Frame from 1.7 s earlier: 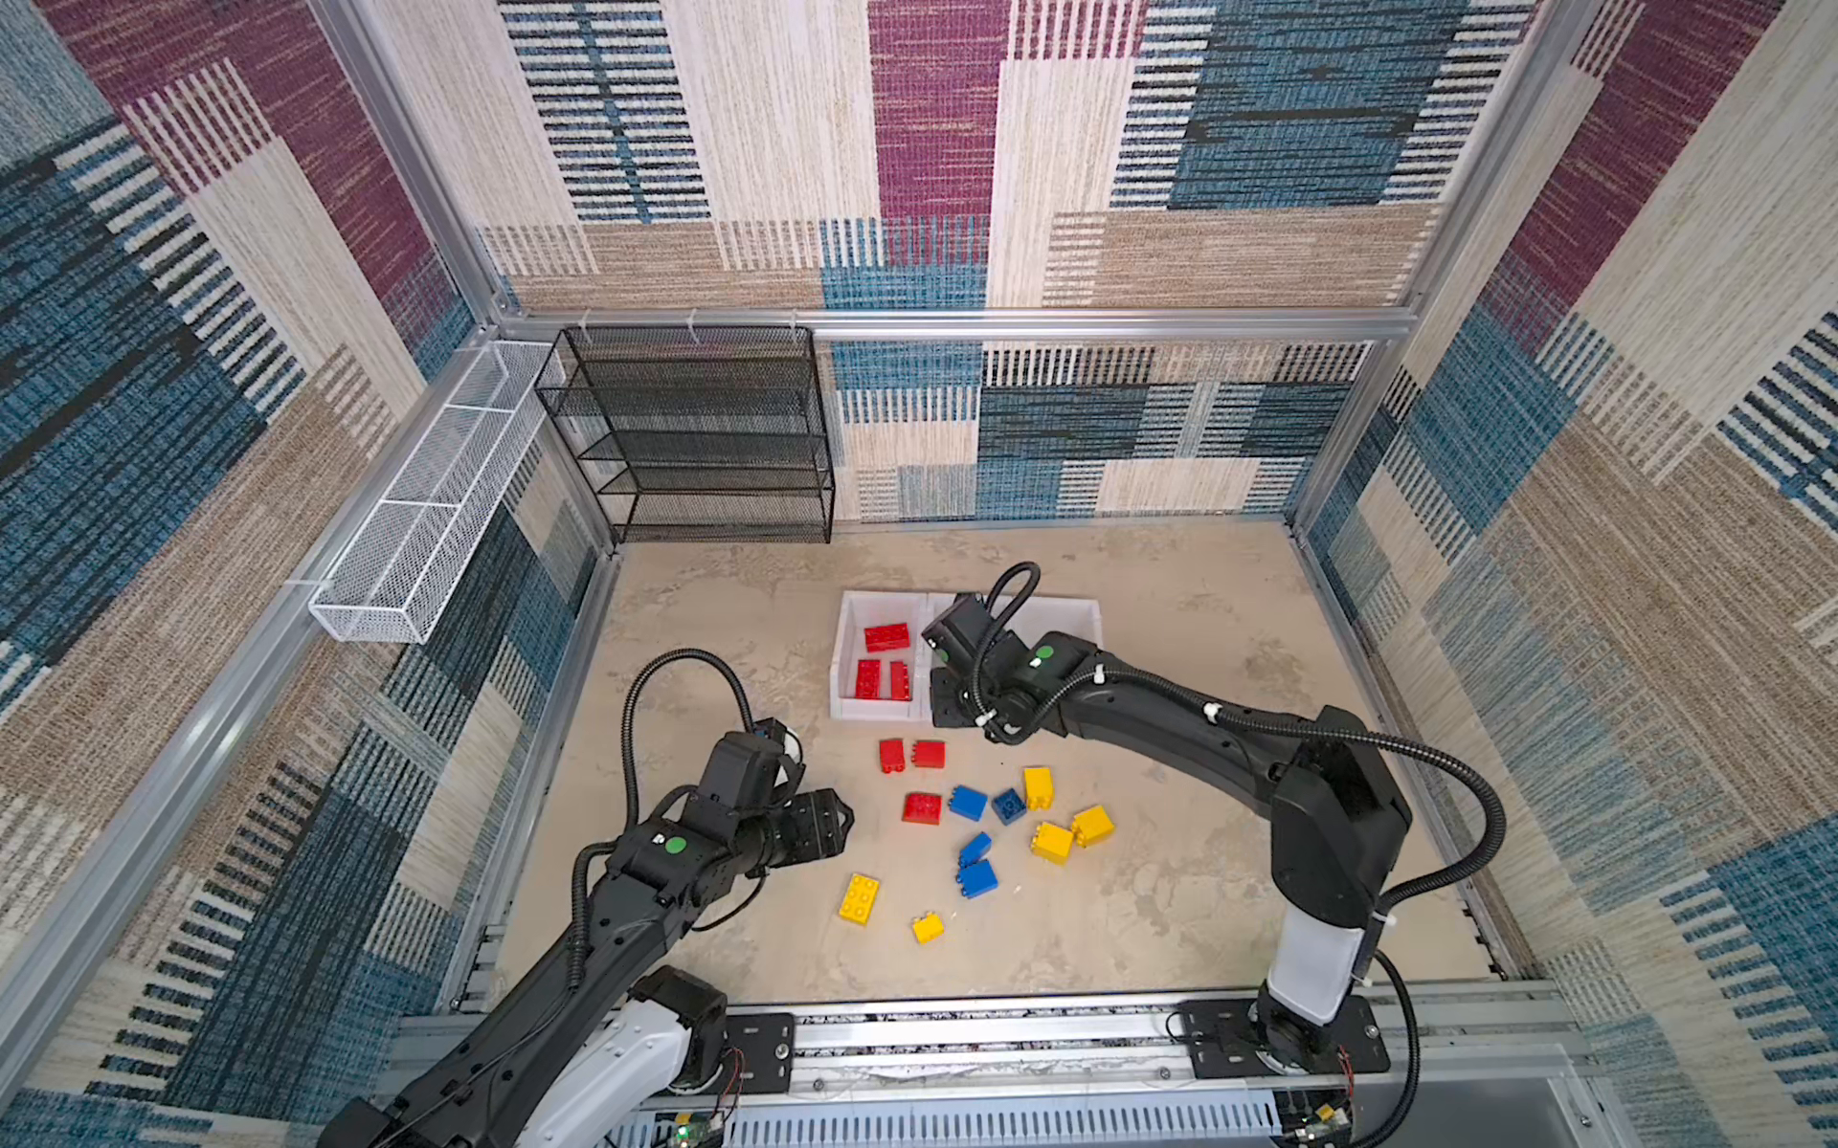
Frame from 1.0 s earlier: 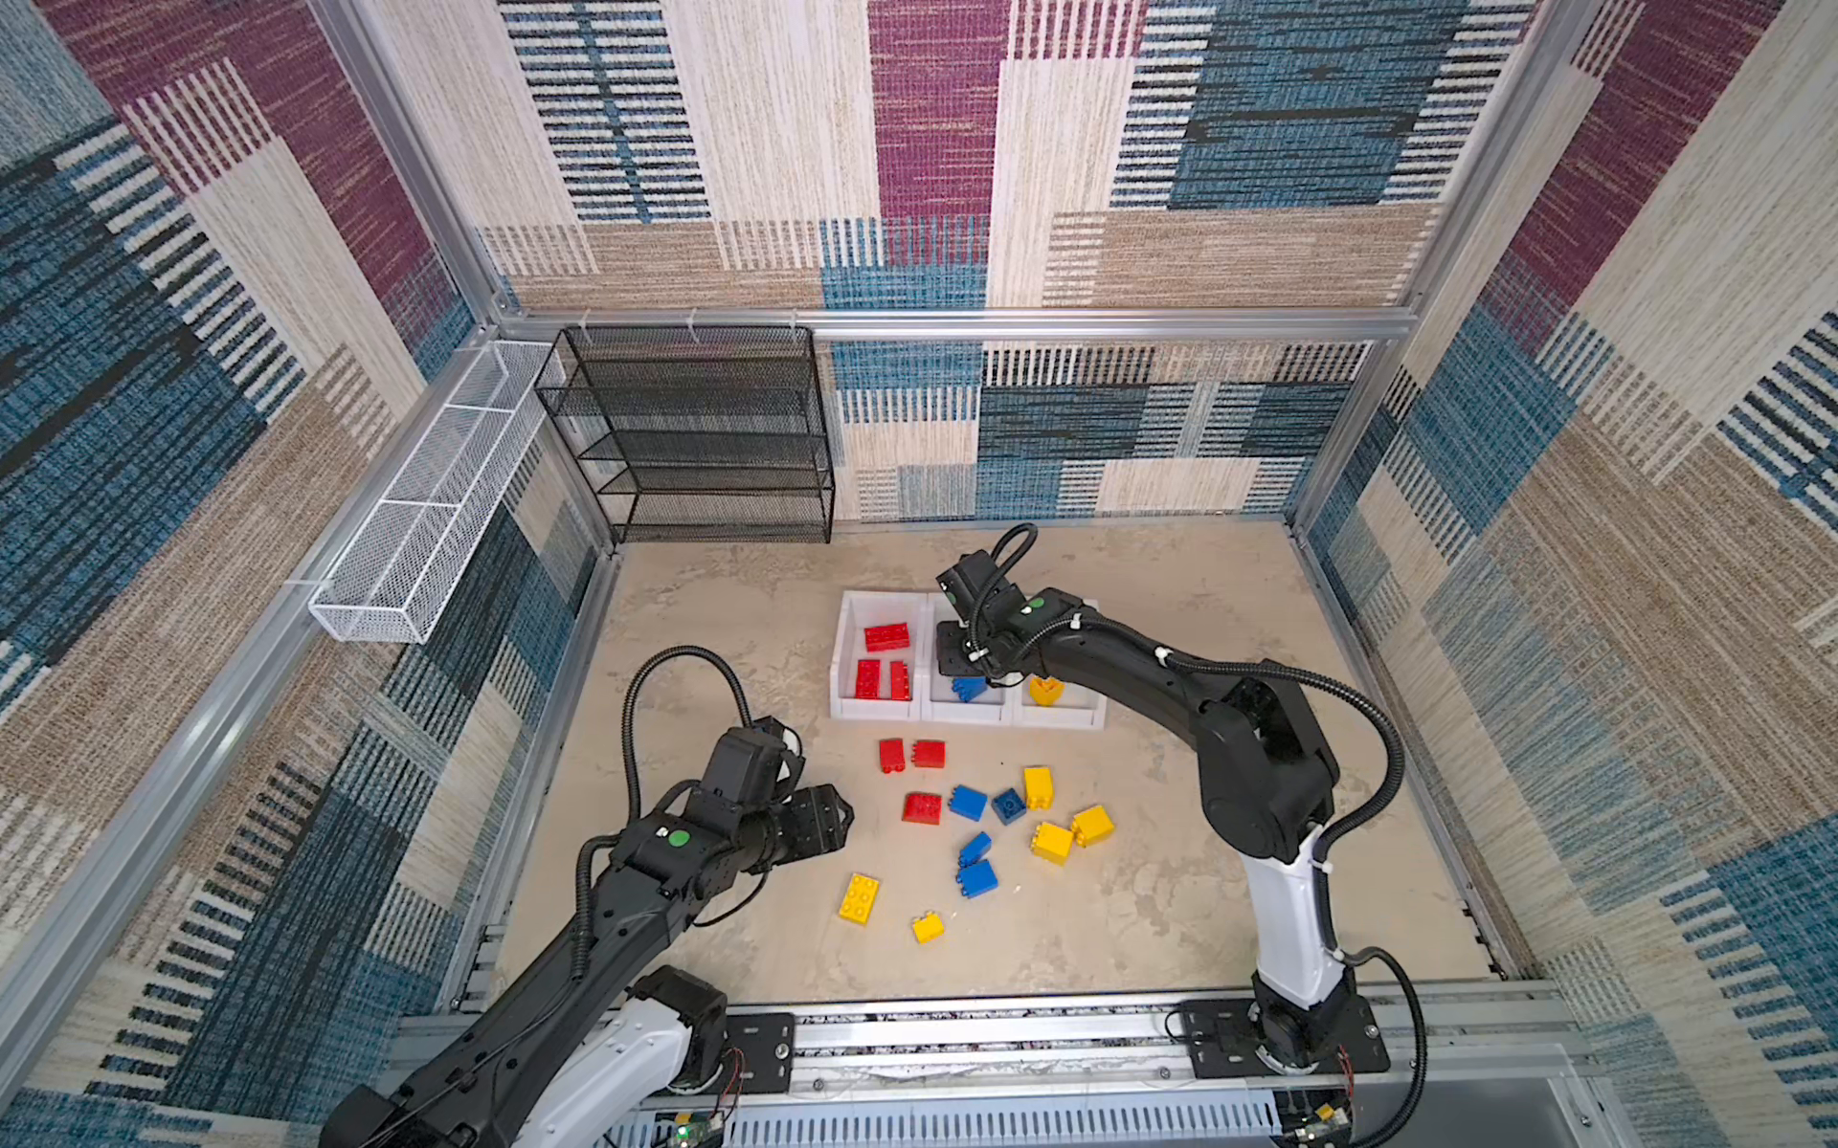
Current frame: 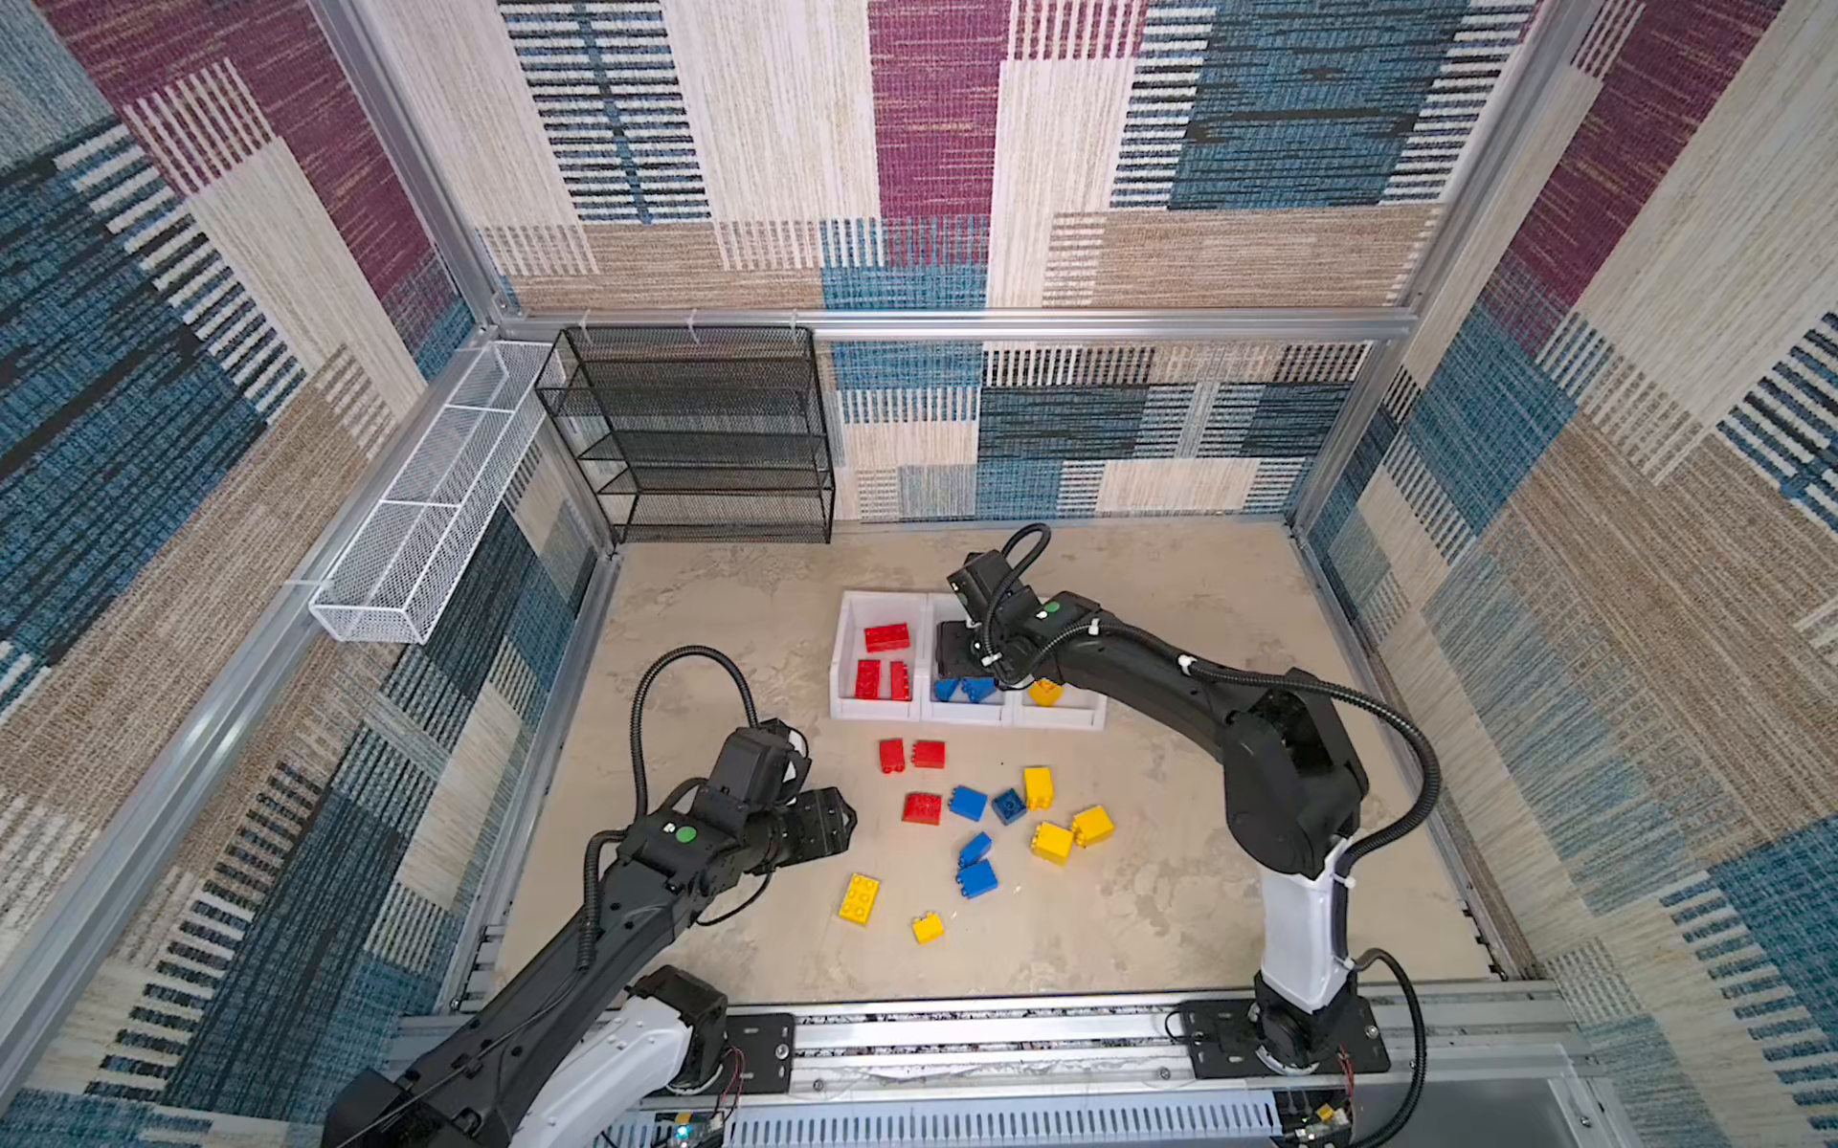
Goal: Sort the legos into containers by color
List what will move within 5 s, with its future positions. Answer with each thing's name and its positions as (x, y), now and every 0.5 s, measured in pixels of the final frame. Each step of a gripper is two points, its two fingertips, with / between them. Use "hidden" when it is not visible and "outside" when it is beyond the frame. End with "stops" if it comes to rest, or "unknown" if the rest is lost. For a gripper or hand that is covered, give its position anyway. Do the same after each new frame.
red lego brick: (922, 806) (922, 806) (922, 806) hidden hidden hidden hidden hidden (922, 812) (892, 700) hidden
robot's left gripper: (806, 831)/(855, 818) (853, 819)/(904, 821) (891, 779)/(932, 809) (900, 781)/(929, 822) (916, 783)/(939, 824) (919, 786)/(939, 827) (923, 791)/(938, 824) (925, 801)/(937, 827) (929, 801)/(940, 821) (893, 671)/(909, 684) (869, 656)/(888, 663)
robot's right gripper: (937, 654)/(978, 654) (982, 692)/(1026, 693) (1035, 701)/(1082, 706) (1057, 708)/(1105, 716) (1060, 708)/(1108, 717) (1062, 712)/(1111, 721) (1067, 717)/(1116, 727) (1069, 720)/(1118, 730) (1072, 717)/(1120, 727) stops

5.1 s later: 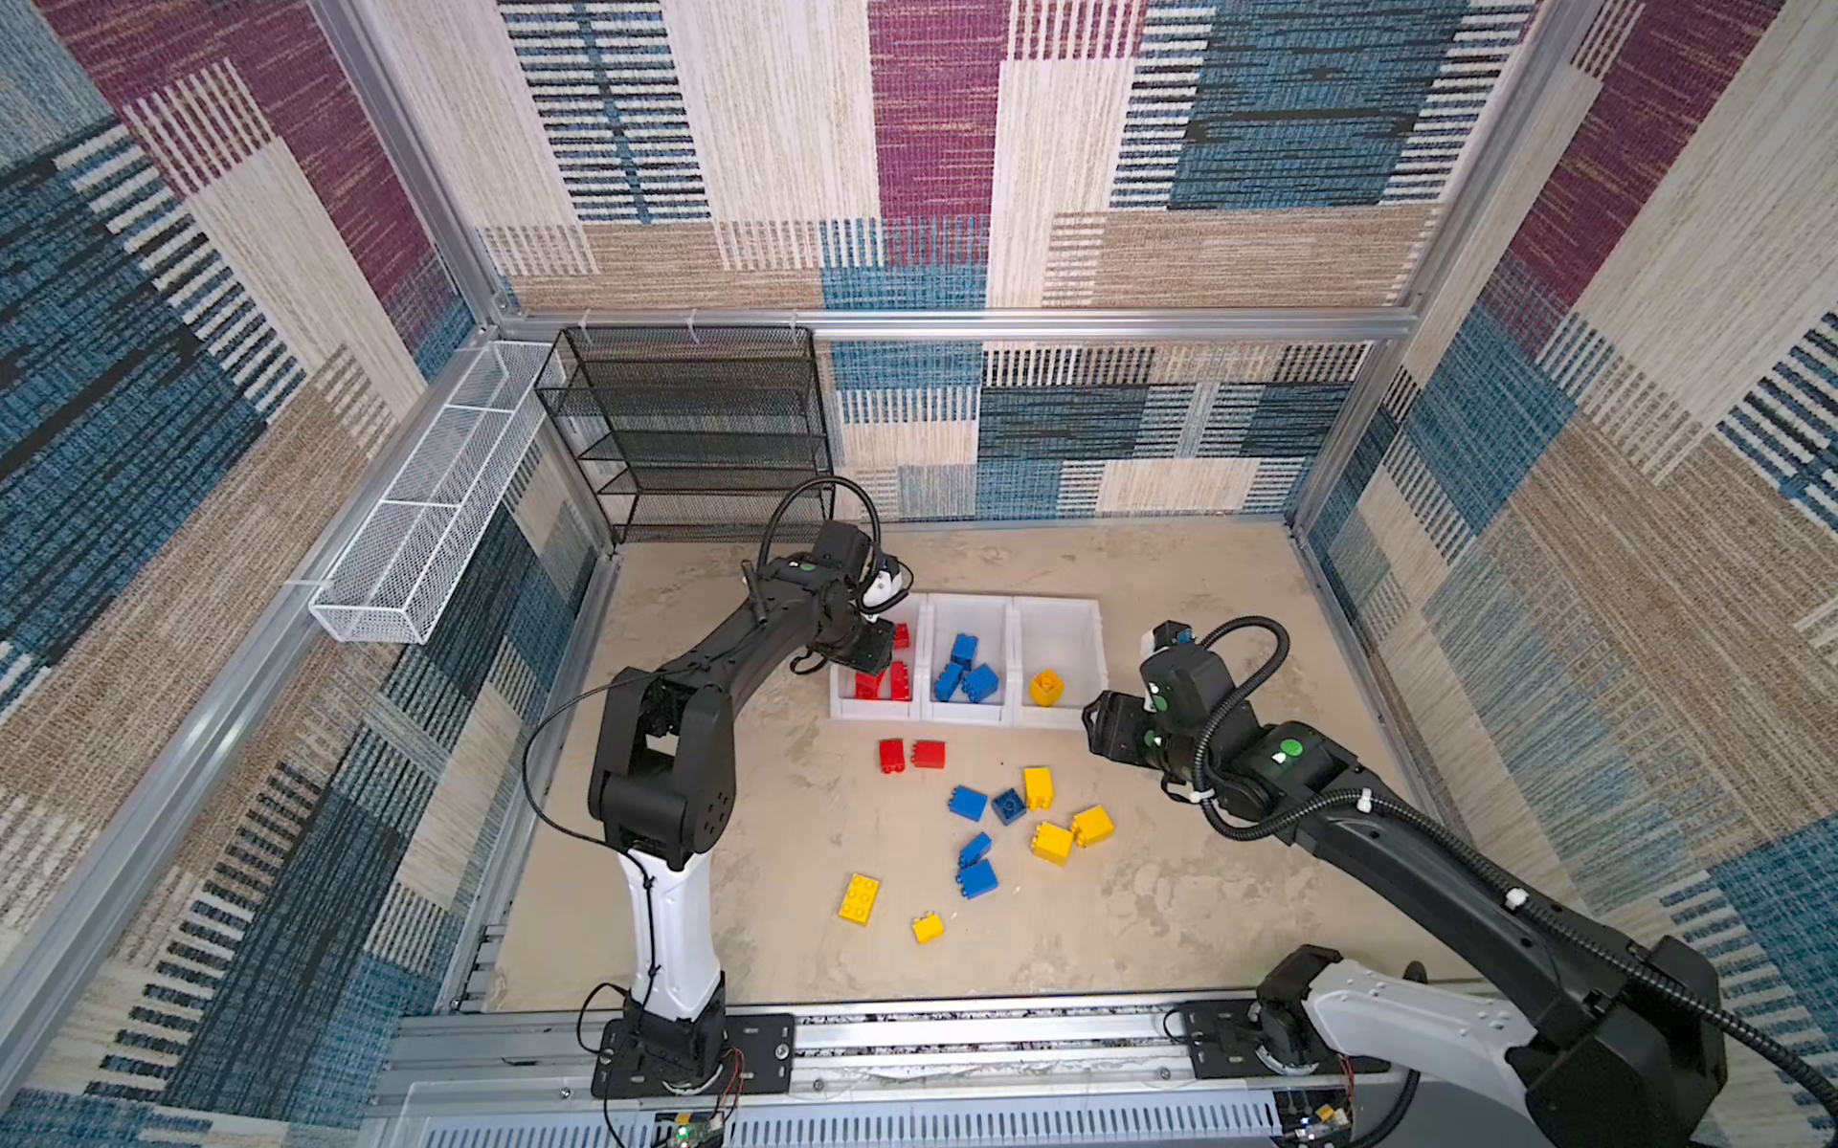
yellow lego brick: (1037, 786) (1037, 786) (1037, 786) (1037, 786) hidden hidden hidden hidden (1071, 669) hidden (1065, 654)
robot's left gripper: (870, 656)/(889, 662) (860, 649)/(893, 657) (830, 724)/(867, 726) (828, 780)/(863, 775) (826, 800)/(862, 793) (827, 803)/(862, 797) (828, 803)/(863, 797) (828, 805)/(863, 798) (825, 814)/(860, 807) (828, 817)/(864, 811) (867, 814)/(905, 817)
robot's right gripper: (1085, 714)/(1132, 725) (1086, 719)/(1135, 731) (1074, 753)/(1122, 761) (1022, 769)/(1068, 771) (1024, 781)/(1056, 782) (1027, 782)/(1051, 783) (1031, 724)/(1054, 726) (1053, 646)/(1076, 647) (1054, 651)/(1082, 651) (1054, 645)/(1098, 646) (1076, 670)/(1122, 675)

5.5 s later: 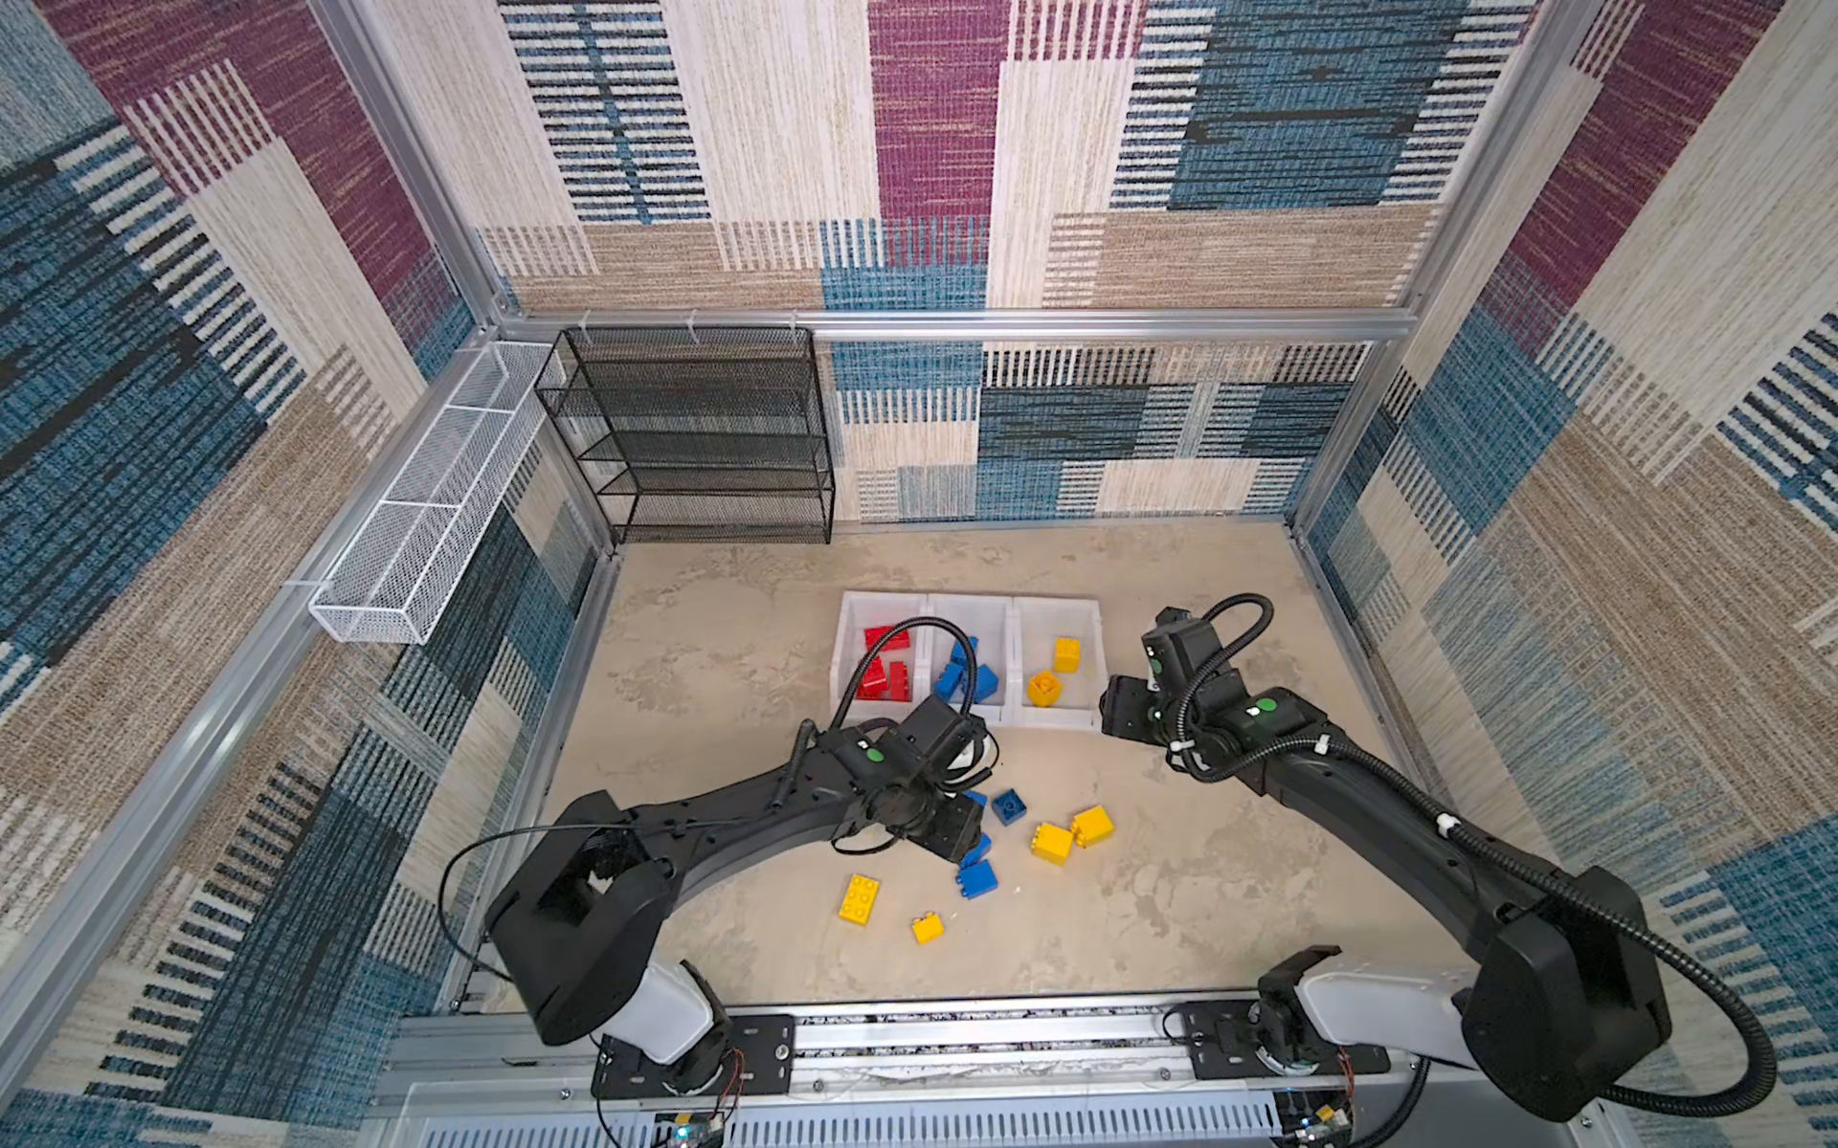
blue lego brick: (974, 850) hidden hidden hidden hidden (989, 656) stops
robot's left gripper: (943, 823)/(976, 839) (971, 840)/(991, 857) (977, 841)/(985, 848) (966, 684)/(974, 688) (984, 635)/(992, 637) (985, 631)/(1008, 637) (959, 645)/(985, 651) (899, 727)/(927, 733) (882, 777)/(910, 780) stops
robot's right gripper: (1101, 702)/(1149, 712) (1107, 716)/(1154, 728) (1110, 717)/(1157, 730) (1113, 720)/(1160, 733) (1111, 727)/(1157, 740) (1107, 730)/(1155, 743) (1112, 737)/(1161, 750) (1095, 778)/(1145, 789) (1073, 817)/(1128, 822) (1070, 822)/(1123, 824) (1082, 813)/(1132, 817)

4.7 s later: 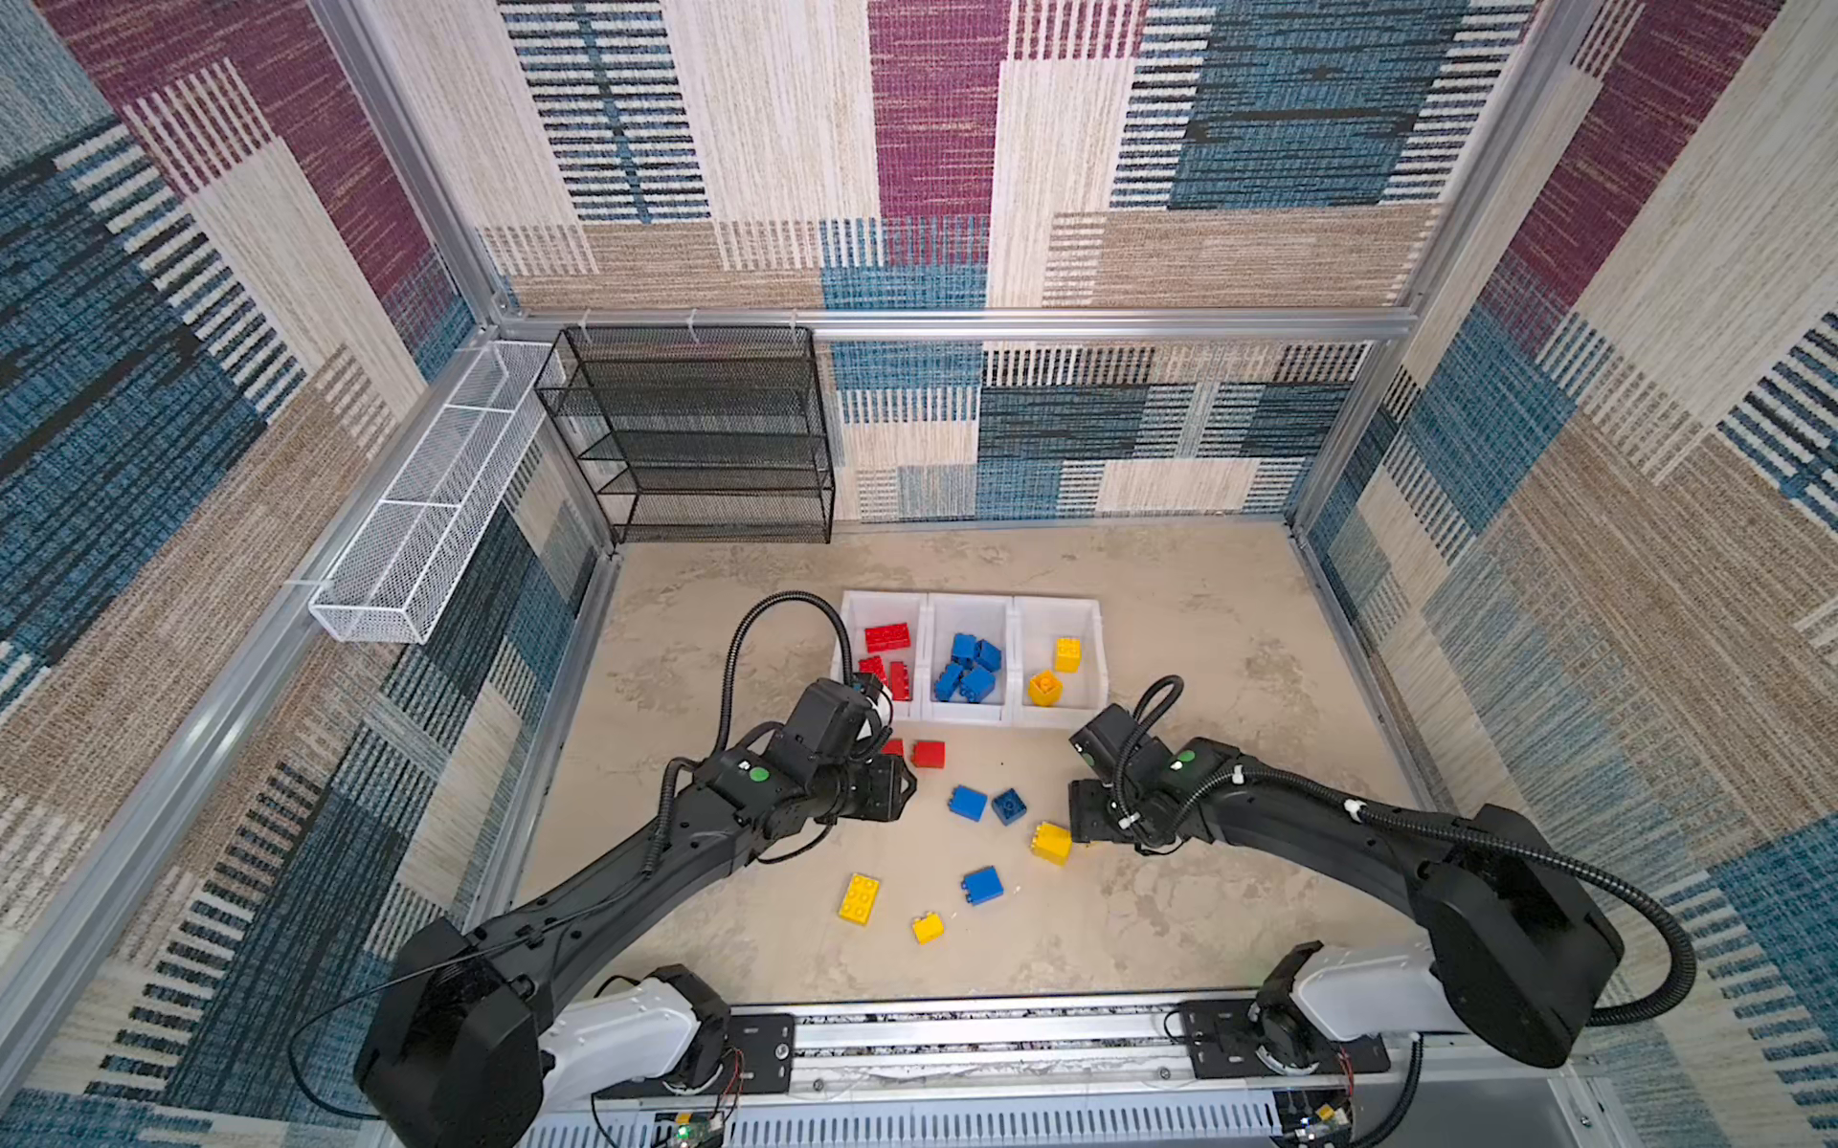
yellow lego brick: hidden (1100, 824) hidden hidden hidden hidden (1071, 695) stops
robot's left gripper: (887, 783)/(915, 785) (887, 783)/(916, 786) (886, 786)/(915, 789) (880, 785)/(909, 788) (866, 801)/(896, 803) (861, 808)/(891, 809) (850, 820)/(881, 820) (830, 869)/(863, 870) (832, 892)/(873, 897) (846, 898)/(879, 904) (862, 888)/(886, 892)
robot's right gripper: (1074, 820)/(1127, 822) (1078, 815)/(1125, 818) (1086, 823)/(1119, 826) (1062, 702)/(1093, 704) (1059, 665)/(1089, 667) (1051, 659)/(1097, 661) (1061, 668)/(1109, 670) (1071, 702)/(1119, 706) stops

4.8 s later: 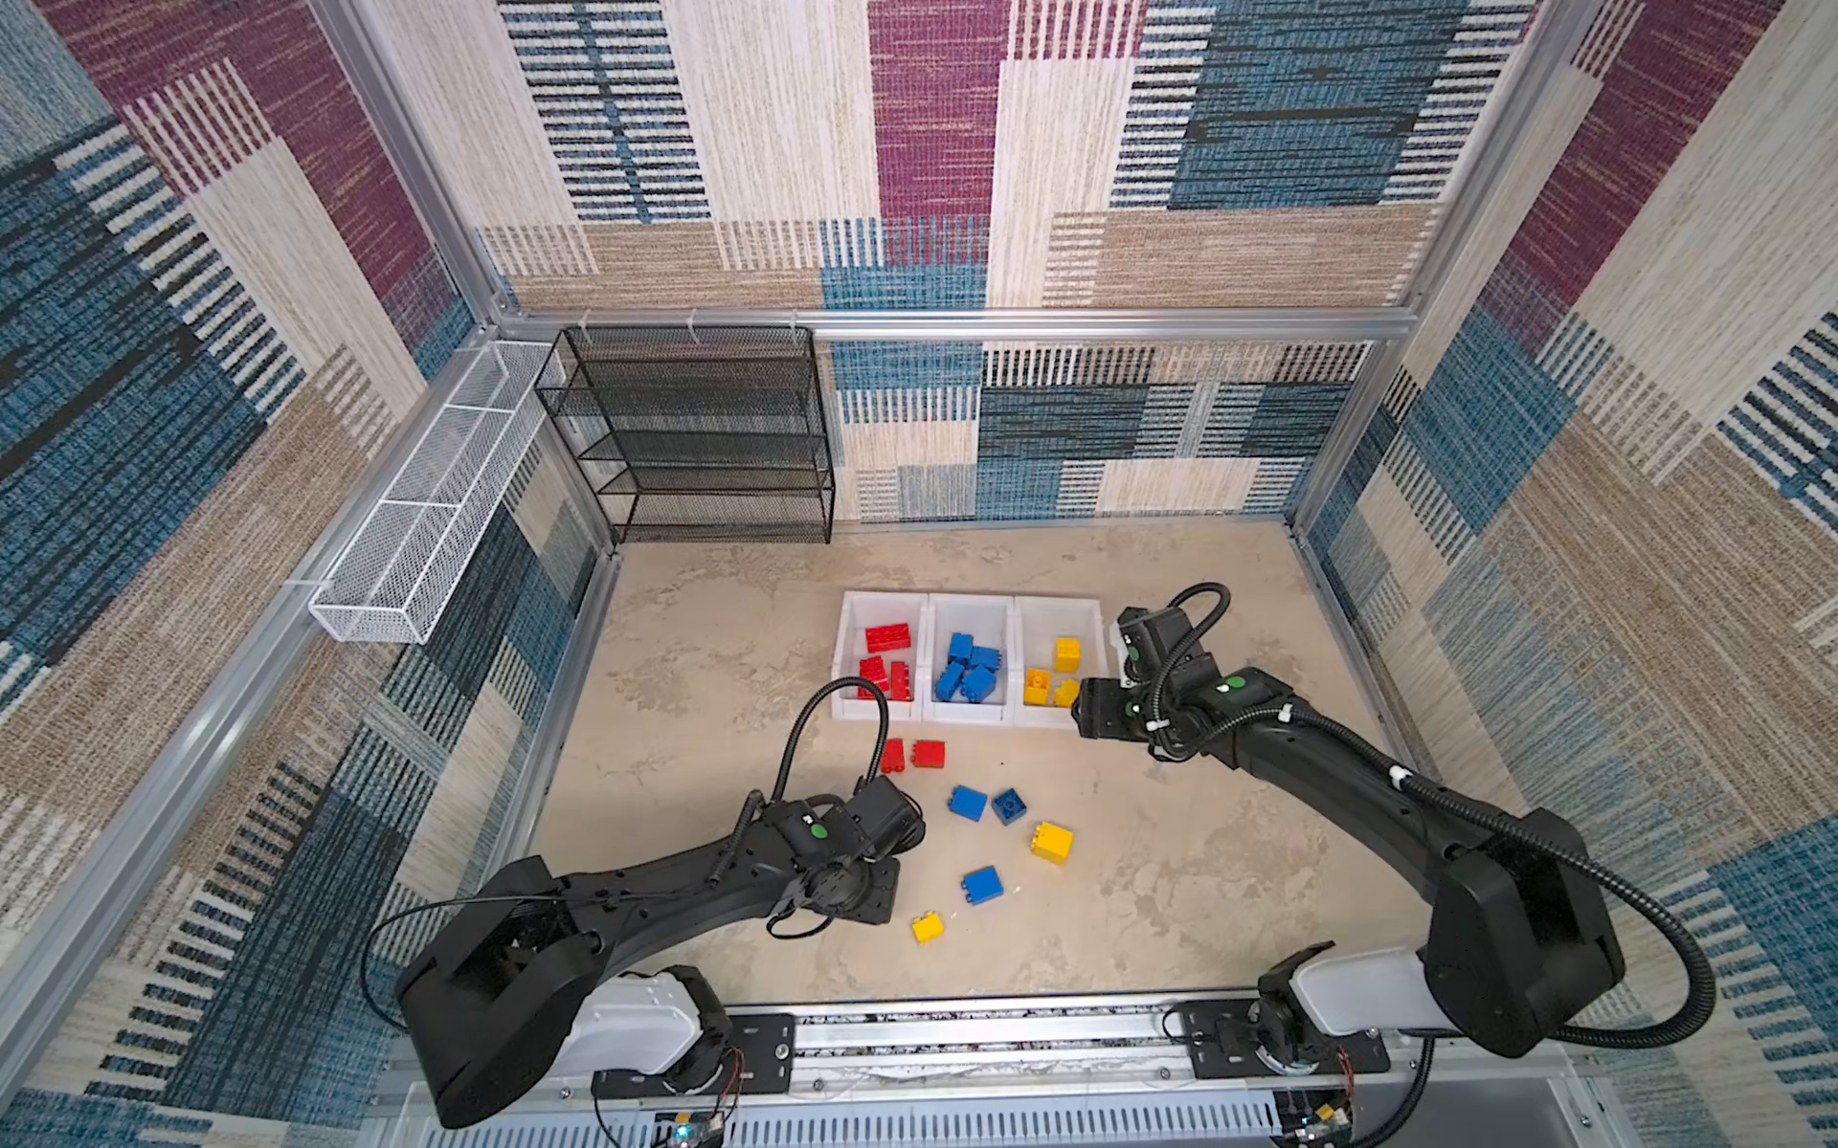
robot's left gripper: (856, 895)/(880, 900) (878, 863)/(901, 867) (887, 794)/(911, 798) (915, 745)/(938, 751) (1003, 660)/(1025, 666) (1057, 633)/(1077, 638) (1045, 632)/(1077, 639) (978, 663)/(1012, 673) (870, 759)/(907, 768) (844, 811)/(881, 816) (846, 819)/(883, 823)
robot's right gripper: (1073, 710)/(1121, 715) (1076, 711)/(1123, 716) (1077, 712)/(1125, 717) (1074, 701)/(1122, 706) (1103, 708)/(1153, 717) (1116, 729)/(1164, 741) (1119, 733)/(1171, 745) (1123, 742)/(1174, 753) (1052, 803)/(1105, 807) (1030, 831)/(1083, 837) (1030, 837)/(1071, 841)

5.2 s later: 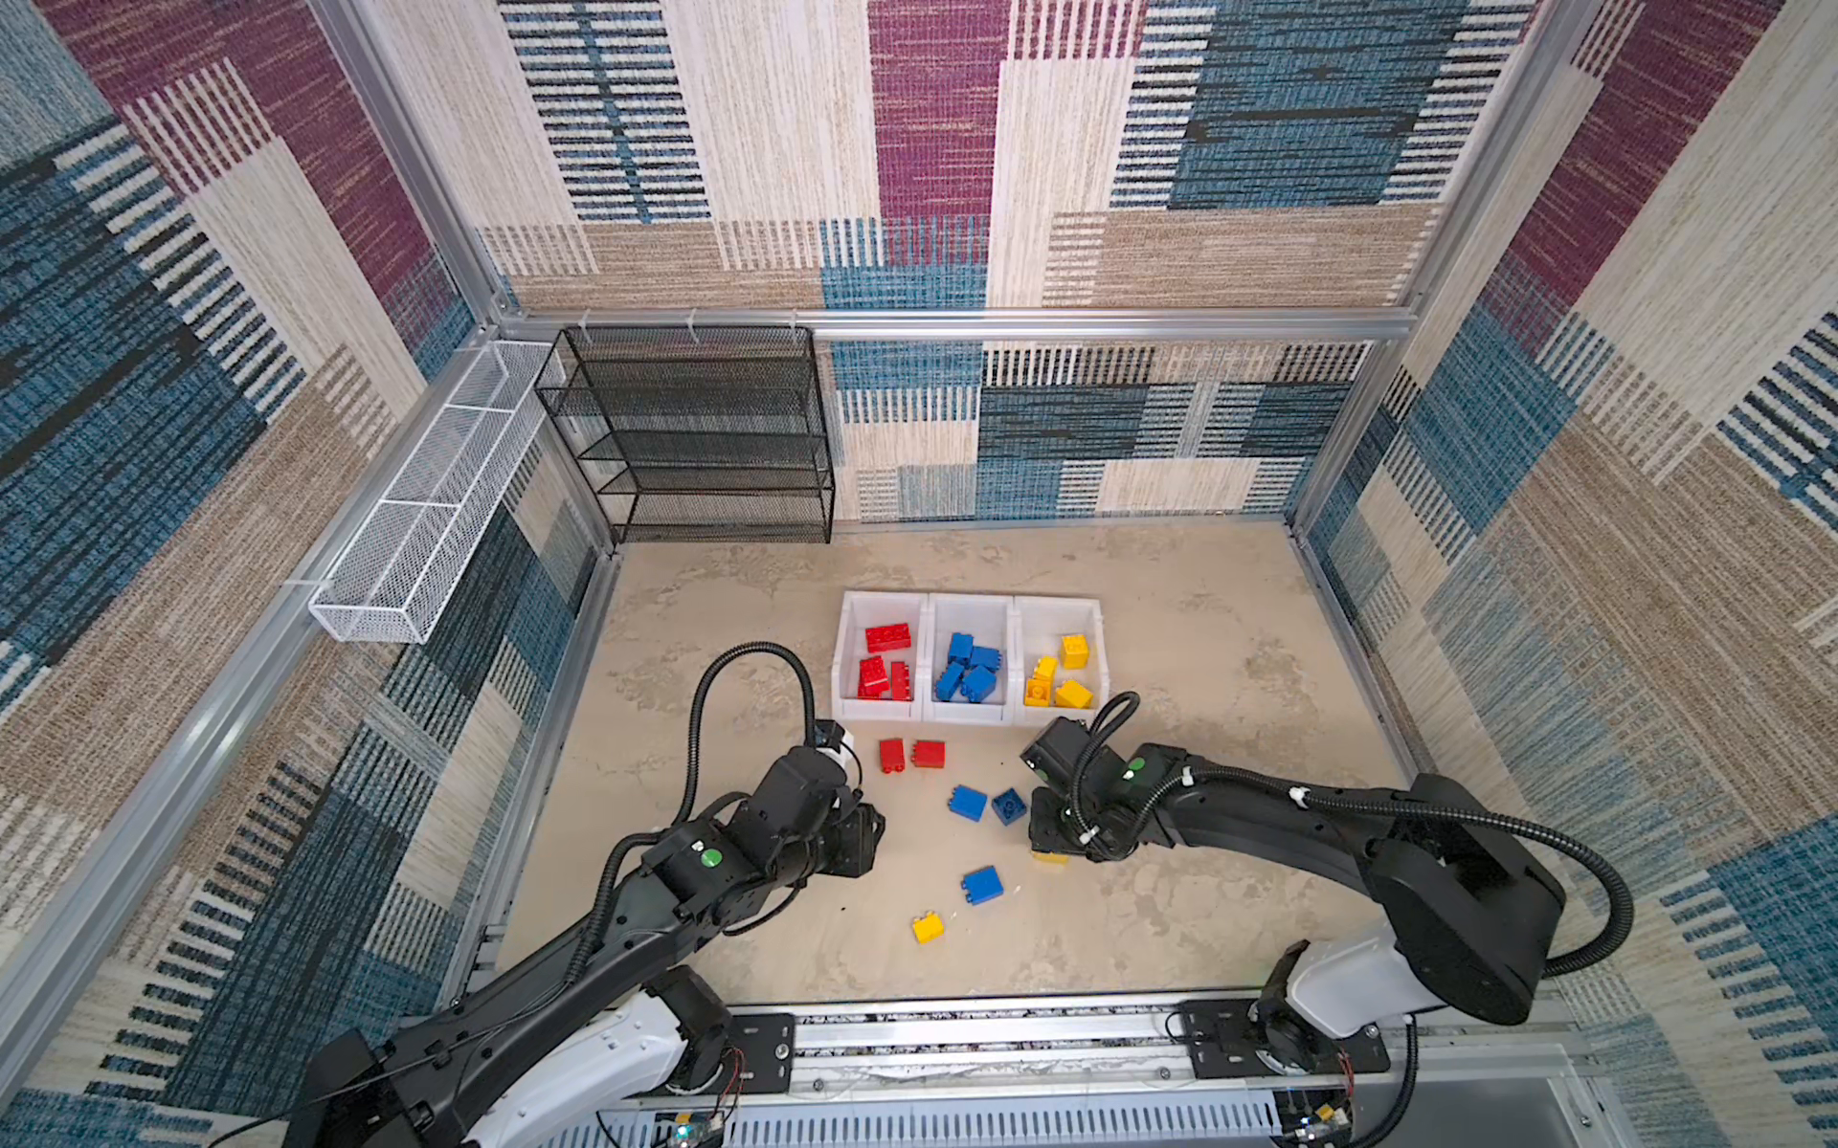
yellow lego brick: (1051, 841) (1048, 838) hidden (1059, 668) stops
robot's left gripper: (846, 821)/(883, 824) (846, 826)/(882, 829) (842, 837)/(879, 838) (853, 868)/(890, 874) (868, 905)/(905, 918) (889, 928)/(925, 950) (907, 921)/(939, 949) (917, 919)/(939, 940) (924, 919)/(937, 932) (943, 846)/(957, 856) (976, 734)/(991, 743)
robot's right gripper: (1032, 835)/(1065, 839) (1018, 782)/(1050, 785) (1045, 648)/(1076, 650) (1045, 636)/(1096, 639) (1061, 670)/(1114, 675) (1066, 691)/(1118, 698) (1070, 699)/(1122, 706) (1070, 704)/(1122, 711) (1071, 704)/(1122, 712) (1072, 701)/(1124, 708) (1093, 711)/(1145, 720)

